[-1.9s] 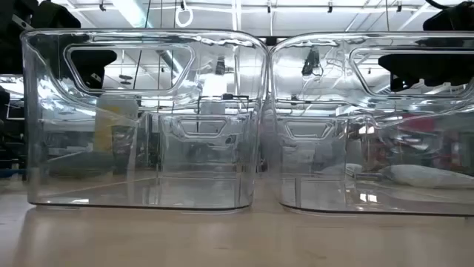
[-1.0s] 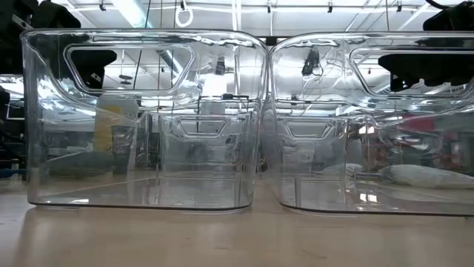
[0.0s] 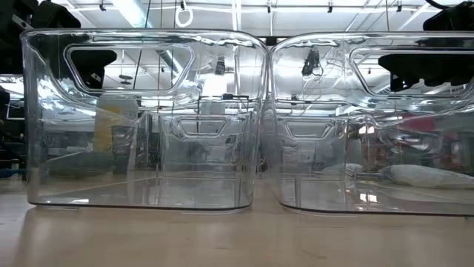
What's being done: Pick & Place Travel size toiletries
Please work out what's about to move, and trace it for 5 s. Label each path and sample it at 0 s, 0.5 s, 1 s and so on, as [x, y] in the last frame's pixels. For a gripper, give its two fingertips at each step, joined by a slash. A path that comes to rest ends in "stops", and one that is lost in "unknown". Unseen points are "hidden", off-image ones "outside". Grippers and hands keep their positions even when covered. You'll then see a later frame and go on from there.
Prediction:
robot's right gripper: [381, 62]/[380, 63] [381, 62]/[380, 63] [381, 62]/[380, 63] [381, 62]/[380, 63] [381, 62]/[380, 63] [380, 62]/[380, 63] [378, 65]/[377, 65] [376, 66]/[376, 66] [381, 62]/[380, 63] [378, 60]/[377, 60] [377, 32]/[377, 32]

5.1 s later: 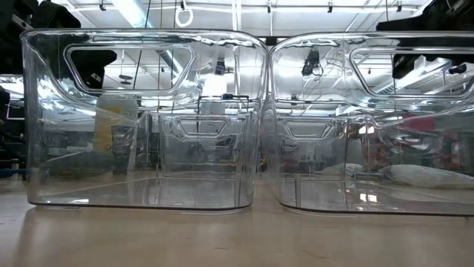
robot's right gripper: [377, 28]/[377, 28] outside outside outside outside [349, 10]/[349, 10] [343, 11]/[343, 11] [337, 1]/[337, 1] [339, 20]/[339, 20] [340, 53]/[340, 53] [345, 73]/[345, 73]

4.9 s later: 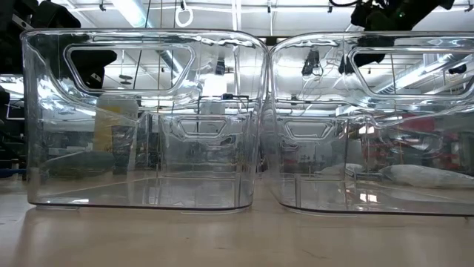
robot's right gripper: [345, 70]/[345, 70] [356, 95]/[356, 95] [361, 105]/[359, 106] [377, 129]/[369, 130] [374, 144]/[363, 145] [377, 155]/[365, 154] [377, 169]/[364, 167] [377, 176]/[365, 173] [375, 178]/[366, 176] stops

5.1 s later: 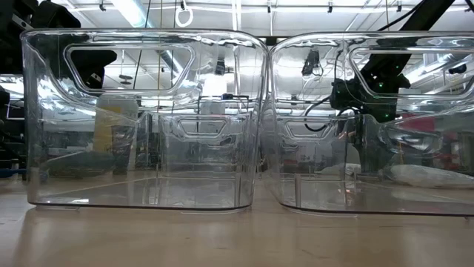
dark slim toothbrush: [362, 174] [362, 174] [362, 167] [353, 152] [342, 136] [331, 120] [317, 101] [309, 88] [298, 88] [290, 97] [291, 110]
robot's right gripper: [373, 178]/[369, 177] [373, 177]/[370, 177] [371, 169]/[368, 169] [366, 156]/[363, 155] [360, 140]/[358, 139] [333, 120]/[332, 120] [318, 106]/[318, 106] [305, 84]/[305, 85] [295, 84]/[295, 85] [280, 96]/[280, 97] [284, 106]/[285, 106]

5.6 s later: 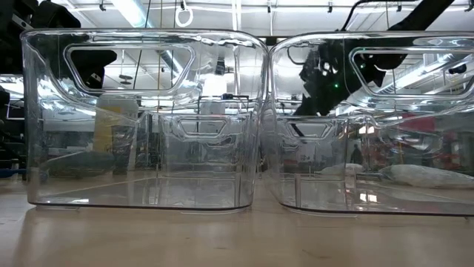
dark slim toothbrush: [293, 126] [295, 136] hidden hidden hidden hidden hidden hidden hidden hidden hidden
robot's right gripper: [286, 122]/[287, 122] [287, 130]/[288, 131] [290, 135]/[293, 137] [287, 108]/[290, 113] [296, 89]/[297, 94] [320, 81]/[319, 86] [346, 101]/[341, 105] [369, 108]/[359, 109] [380, 125]/[368, 125] [393, 141]/[378, 142] [397, 155]/[381, 155]

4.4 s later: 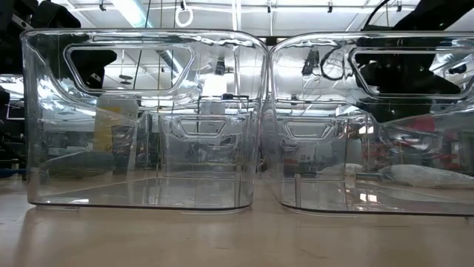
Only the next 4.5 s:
small pale toiletry tube: [373, 177] [373, 177] [373, 177] [373, 177] [373, 177] [373, 177] [373, 177] [372, 176] [372, 173] [373, 158]
robot's right gripper: [391, 138]/[378, 139] [396, 152]/[381, 152] [398, 165]/[377, 165] [399, 171]/[379, 171] [399, 175]/[379, 174] [402, 179]/[385, 178] [401, 181]/[393, 180] [399, 180]/[393, 180] [396, 174]/[391, 173] [388, 159]/[383, 158]

